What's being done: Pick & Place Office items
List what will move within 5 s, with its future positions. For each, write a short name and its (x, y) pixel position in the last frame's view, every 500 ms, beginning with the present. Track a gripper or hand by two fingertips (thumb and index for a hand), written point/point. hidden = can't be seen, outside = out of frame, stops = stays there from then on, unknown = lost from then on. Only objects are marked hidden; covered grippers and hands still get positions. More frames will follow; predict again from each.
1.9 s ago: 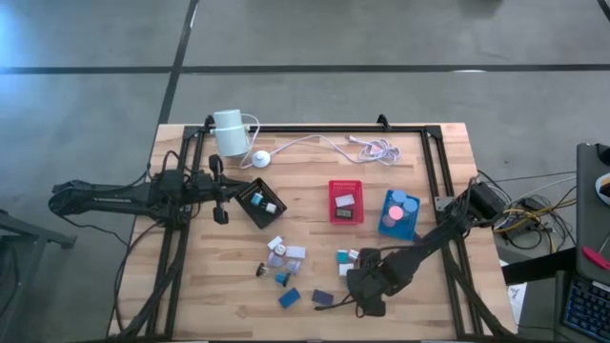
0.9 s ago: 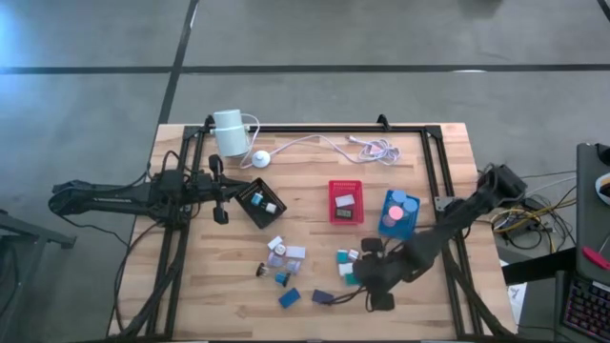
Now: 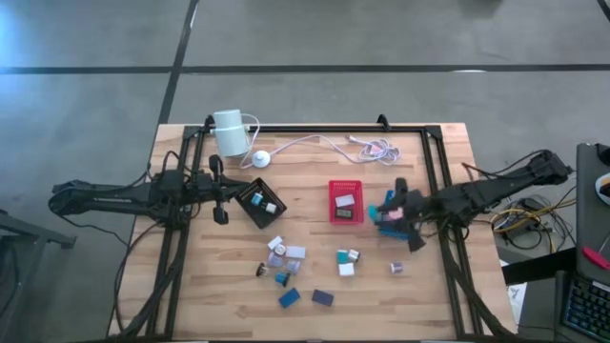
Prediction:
teal rectangular eraser: (373, 213) (384, 204) (390, 196) (375, 191) (354, 192) (350, 199) (346, 206) stops
robot's right gripper: (374, 222)/(372, 213) (388, 210)/(387, 201) (388, 208)/(388, 200) (378, 196)/(380, 187) (345, 206)/(346, 196) (345, 212)/(345, 204) (346, 214)/(346, 206) (348, 216)/(348, 208) (348, 215)/(348, 202) (351, 209)/(350, 202) (374, 209)/(374, 209)

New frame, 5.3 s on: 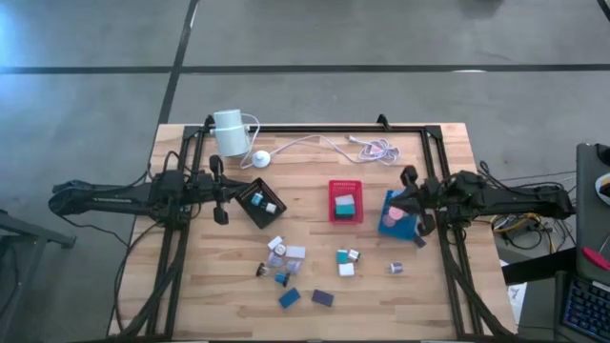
robot's left gripper: (250, 184)/(250, 185) (250, 185)/(250, 186) (250, 182)/(250, 182) (249, 181)/(250, 181) (250, 179)/(250, 179) (250, 177)/(250, 178) (252, 177)/(252, 177) (256, 177)/(256, 178) (258, 179)/(258, 179) (270, 182)/(270, 182) (258, 179)/(259, 180)
robot's right gripper: (386, 202)/(386, 202) (400, 200)/(400, 200) (392, 203)/(392, 203) (393, 202)/(393, 202) (394, 202)/(394, 202) (395, 201)/(395, 201) (394, 201)/(394, 201) (390, 199)/(390, 199) (390, 198)/(390, 198) (385, 200)/(385, 200) (377, 210)/(377, 210)

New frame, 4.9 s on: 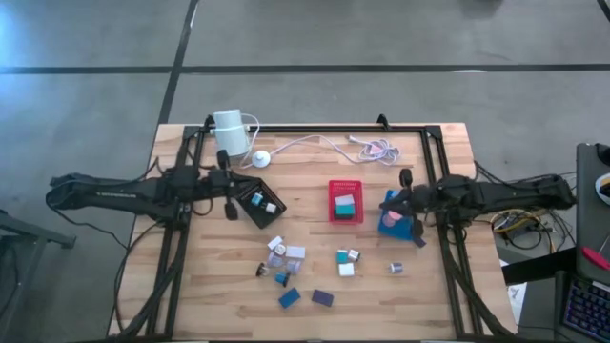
small purple and white sharpener: (396, 268) (396, 268) (396, 268) hidden hidden hidden (378, 254) (384, 240) (394, 215) (388, 204) (366, 190)
robot's left gripper: (259, 179)/(260, 180) (258, 181)/(258, 181) (258, 181)/(258, 182) (258, 182)/(258, 182) (258, 181)/(258, 182) (258, 181)/(258, 182) (258, 181)/(258, 182) (258, 181)/(258, 182) (258, 181)/(258, 182) (269, 187)/(270, 193) (297, 184)/(299, 198)
robot's right gripper: (379, 207)/(379, 207) (378, 222)/(378, 221) (390, 255)/(388, 244) (400, 277)/(397, 262) (397, 278)/(394, 263) (397, 275)/(394, 264) (382, 275)/(380, 268) (384, 238)/(382, 229) (394, 218)/(392, 210) (386, 211)/(385, 204) (363, 196)/(362, 189)

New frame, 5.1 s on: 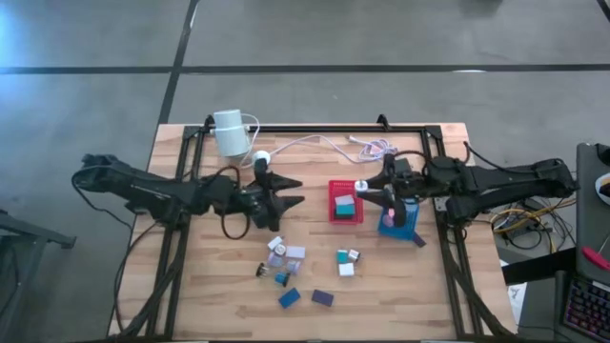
small purple and white sharpener: (361, 187) (346, 185) (331, 184) (325, 180) (326, 176) (321, 180) (320, 181) (322, 178) (323, 179) (323, 179) (316, 178)
red and black vacuum cleaner: hidden hidden hidden hidden hidden hidden hidden hidden hidden (541, 79) (455, 81)
orange broom: hidden hidden hidden hidden hidden hidden hidden (591, 20) hidden hidden (382, 23)
hand on the left: outside outside outside outside outside outside outside outside outside (485, 25)/(489, 31) (380, 28)/(384, 34)
robot's left gripper: (303, 184)/(305, 197) (324, 176)/(327, 189) (325, 176)/(328, 190) (322, 174)/(326, 188) (321, 180)/(325, 194) (321, 176)/(325, 189) (320, 173)/(324, 186) (318, 171)/(323, 185) (321, 179)/(325, 189) stops
robot's right gripper: (358, 194)/(358, 187) (338, 188)/(336, 180) (324, 191)/(322, 183) (326, 188)/(324, 180) (325, 184)/(324, 176) (320, 189)/(319, 180) (319, 189)/(318, 181) (321, 187)/(320, 178) stops

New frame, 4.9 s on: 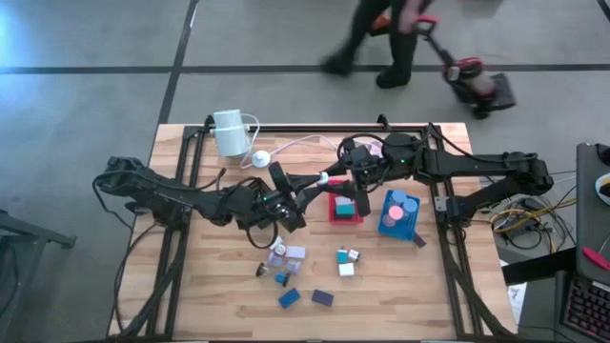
small purple and white sharpener: (322, 179) (293, 174) (263, 170) (251, 179) (254, 189) (256, 193) (256, 192) (256, 191) (256, 192) (256, 195) (256, 197)
red and black vacuum cleaner: (473, 80) (385, 84) (298, 88) (207, 96) (132, 109) (107, 114) stops
orange broom: (382, 23) hidden hidden hidden (66, 76) (38, 98) (50, 147) (61, 195) (69, 231) (74, 250) (66, 273)
hand on the left: (400, 27)/(404, 33) (300, 31)/(304, 38) (199, 35)/(203, 42) (99, 43)/(104, 50) (23, 47)/(30, 54) (7, 49)/(15, 56) (10, 50)/(17, 57) (12, 51)/(20, 59) (19, 50)/(24, 59) (32, 47)/(31, 58) (39, 47)/(34, 58)
robot's left gripper: (321, 178)/(323, 186) (311, 168)/(315, 177) (262, 161)/(267, 172) (250, 176)/(254, 187) (252, 185)/(256, 194) (253, 191)/(256, 200) (254, 188)/(258, 196) (254, 186)/(258, 194) (255, 185)/(259, 194) (252, 192)/(256, 200) (253, 194)/(258, 201)
robot's right gripper: (321, 188)/(319, 176) (332, 182)/(330, 167) (379, 175)/(379, 159) (396, 183)/(397, 175) (390, 193)/(390, 193) stops

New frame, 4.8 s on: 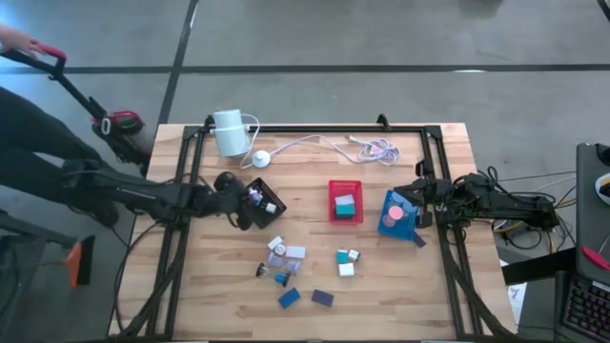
orange broom: (76, 261) (51, 291) hidden hidden hidden hidden hidden hidden hidden hidden hidden
hand on the left: (40, 46)/(35, 57) (36, 50)/(31, 60) (8, 40)/(16, 70) (27, 43)/(24, 58) (51, 57)/(58, 64) (134, 46)/(144, 52) (232, 28)/(242, 36) (331, 10)/(340, 19) (408, 30)/(417, 34) (510, 37)/(516, 42) (579, 67)/(585, 71)
robot's left gripper: (252, 193)/(257, 201) (256, 198)/(261, 205) (258, 199)/(263, 206) (258, 198)/(264, 207) (261, 197)/(266, 206) (263, 197)/(269, 210) (269, 183)/(272, 197) (267, 190)/(267, 190) (263, 184)/(263, 184) (256, 195)/(256, 195) (255, 188)/(255, 188)

